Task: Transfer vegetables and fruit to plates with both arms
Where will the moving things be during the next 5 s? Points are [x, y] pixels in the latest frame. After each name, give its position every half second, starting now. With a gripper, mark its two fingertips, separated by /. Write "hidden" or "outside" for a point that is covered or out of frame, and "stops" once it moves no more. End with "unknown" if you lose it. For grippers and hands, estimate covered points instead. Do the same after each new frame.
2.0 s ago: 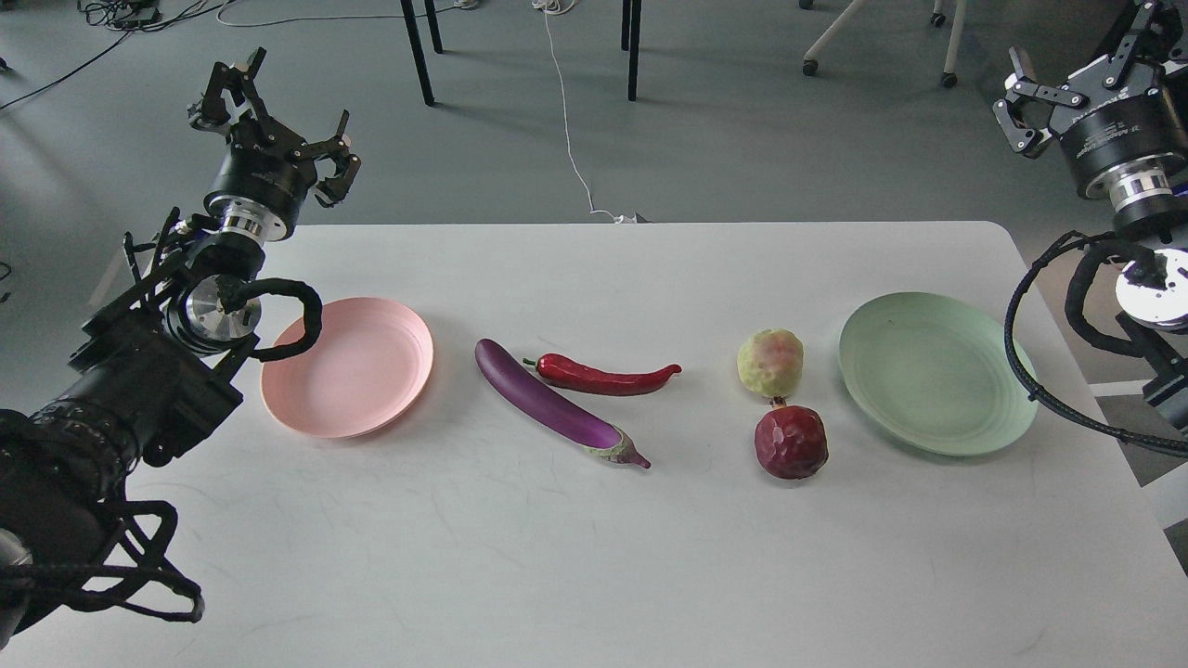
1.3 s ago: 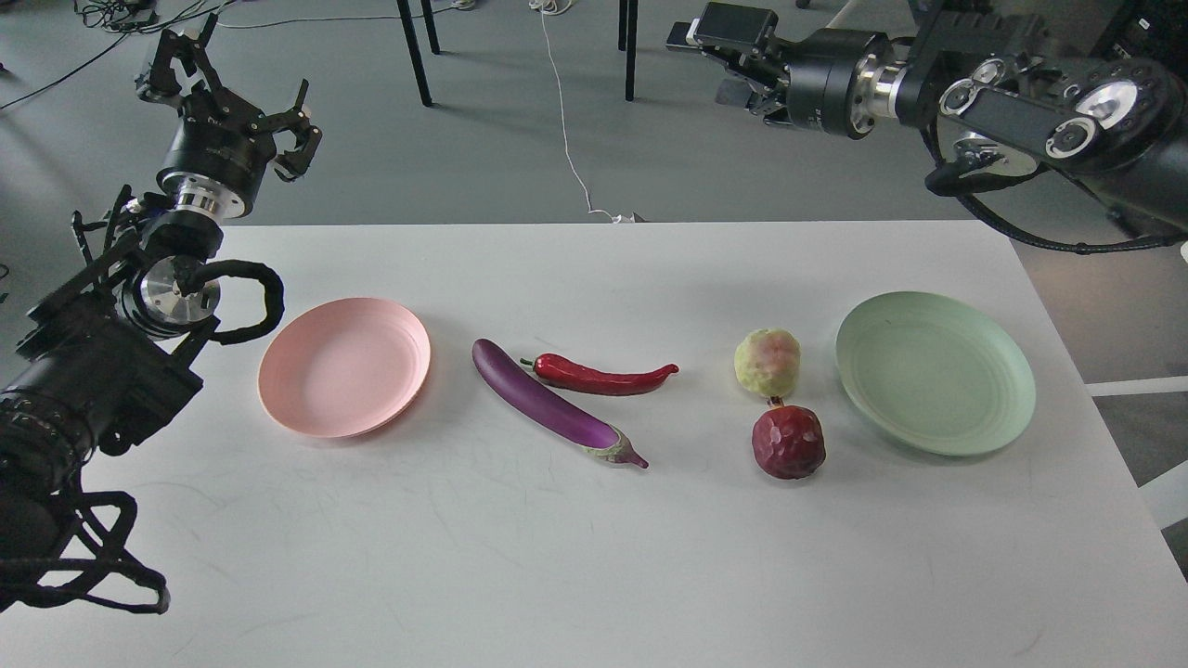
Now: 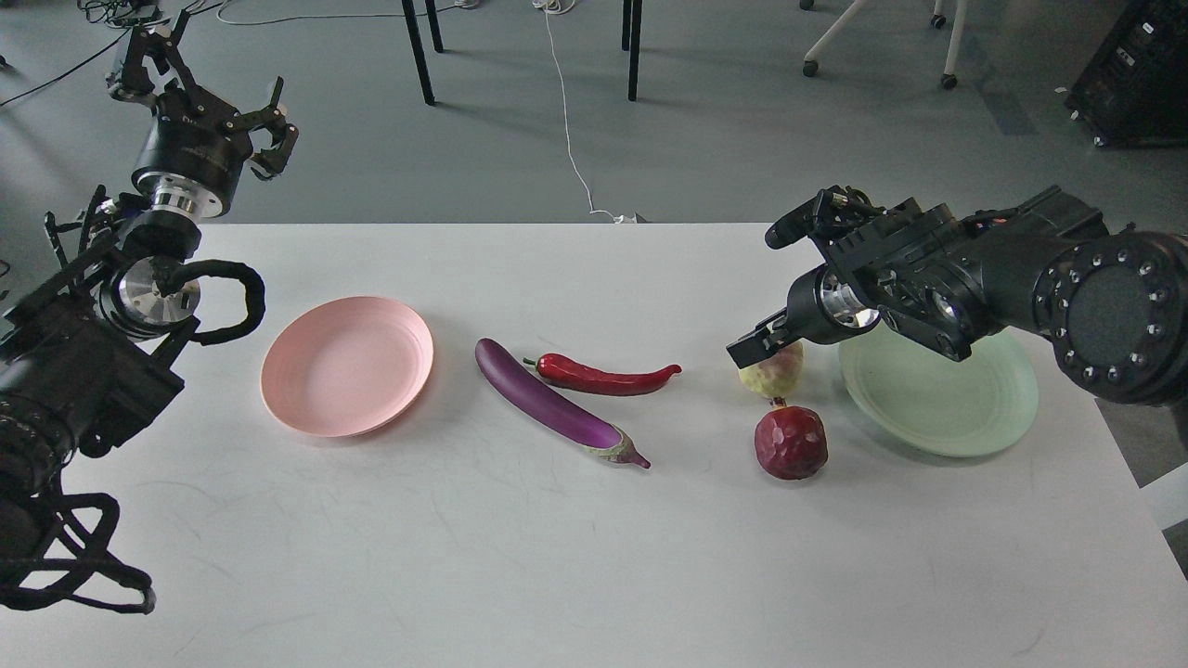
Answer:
yellow-green peach: [770, 364] [778, 367] [840, 331] [914, 326] [947, 332] [947, 332] hidden hidden [947, 332] stops
dark red pomegranate: [791, 442] [791, 442] [791, 442] [791, 442] [791, 442] [791, 442] [789, 443] [816, 426] [905, 355] [914, 389] [912, 385]
robot's left gripper: [186, 19]/[276, 77] [188, 23]/[278, 80] [190, 23]/[279, 81] [196, 25]/[285, 83] [193, 24]/[282, 81] [167, 18]/[258, 77] [148, 28]/[240, 86] [131, 26]/[225, 85] [136, 28]/[230, 86] [142, 22]/[235, 81] outside/[249, 5]
robot's right gripper: [737, 354]/[787, 322] [752, 356]/[788, 336] [904, 306]/[950, 289] [932, 335]/[997, 312] [843, 299]/[903, 274] [734, 410]/[785, 379] [766, 451]/[811, 412] [770, 399]/[803, 373] [889, 371]/[936, 347] [902, 363]/[962, 342] [870, 157]/[919, 176]

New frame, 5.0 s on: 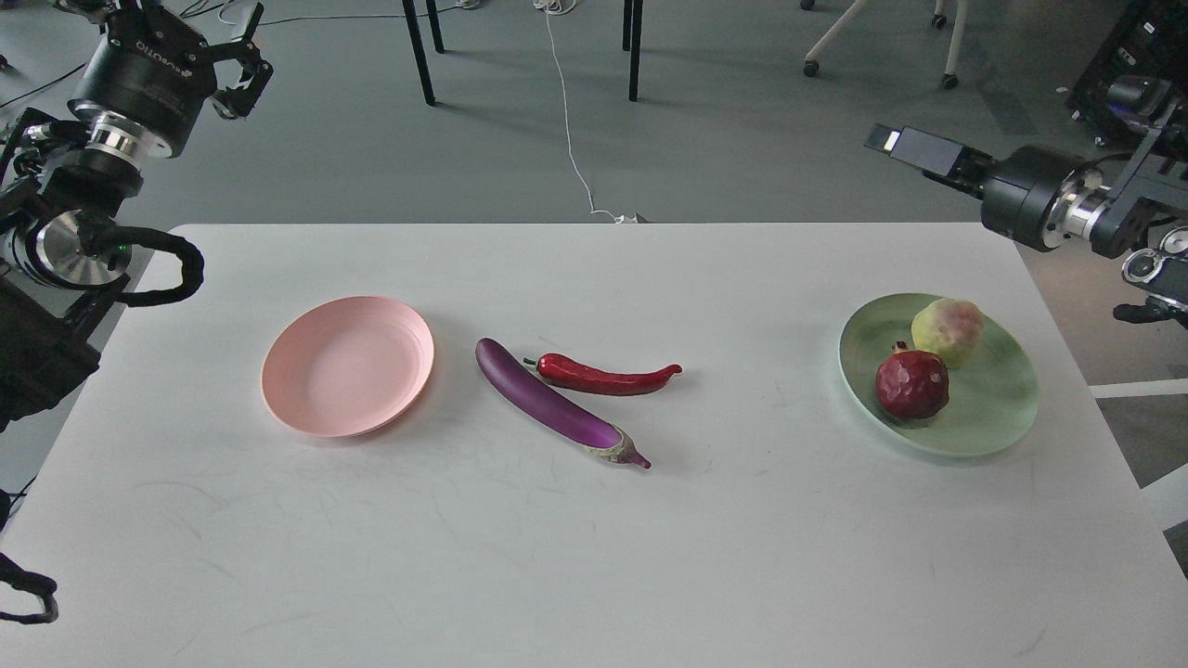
purple eggplant: [557, 406] [557, 406] [557, 406] [557, 406] [557, 406] [556, 408] [551, 403] [546, 356] [397, 344] [368, 369] [361, 386]
robot's left gripper: outside/[257, 2] outside/[431, 60] [645, 283]/[599, 254] [607, 470]/[591, 400] [618, 468]/[602, 406] [603, 455]/[594, 414] [590, 460]/[585, 436] [595, 392]/[590, 366] [428, 369]/[418, 345] [421, 405]/[395, 350] [513, 351]/[494, 288]
robot's right gripper: [871, 136]/[917, 160] [1052, 37]/[1004, 117] [1121, 127]/[1029, 188] [1115, 140]/[1024, 199] [1114, 166]/[1021, 221] [1120, 171]/[1026, 224] [1120, 177]/[1026, 229] [1133, 167]/[1036, 219] [1118, 161]/[1021, 212] stops

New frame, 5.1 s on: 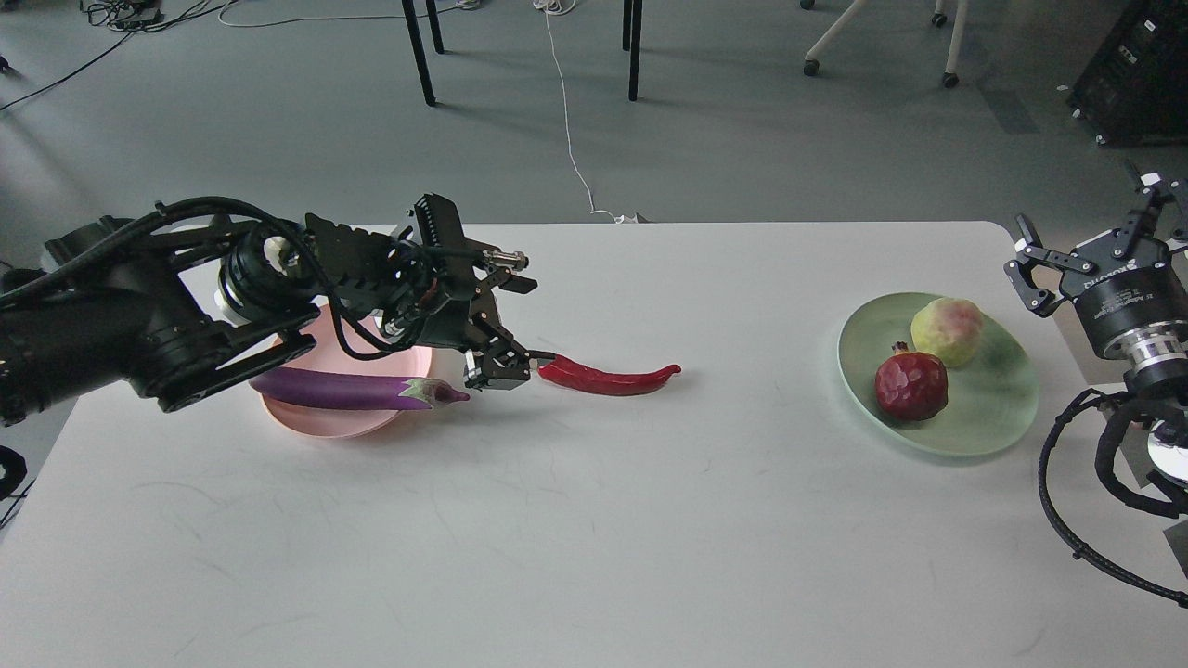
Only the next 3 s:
red chili pepper: [603, 379] [603, 379] [603, 379] [602, 375] [573, 342] [419, 295] [330, 325]
robot's left gripper: [543, 364]/[525, 301] [626, 411]/[609, 353] [632, 398]/[618, 357] [607, 403]/[600, 384] [607, 363]/[603, 354] [405, 319]/[398, 309] [356, 363]/[329, 322]
robot's right gripper: [1123, 163]/[1026, 213] [1139, 168]/[1041, 218] [1138, 159]/[1039, 209] [1144, 156]/[1045, 207] [1153, 146]/[1052, 198] [1161, 140]/[1059, 193] [1167, 131]/[1063, 185]

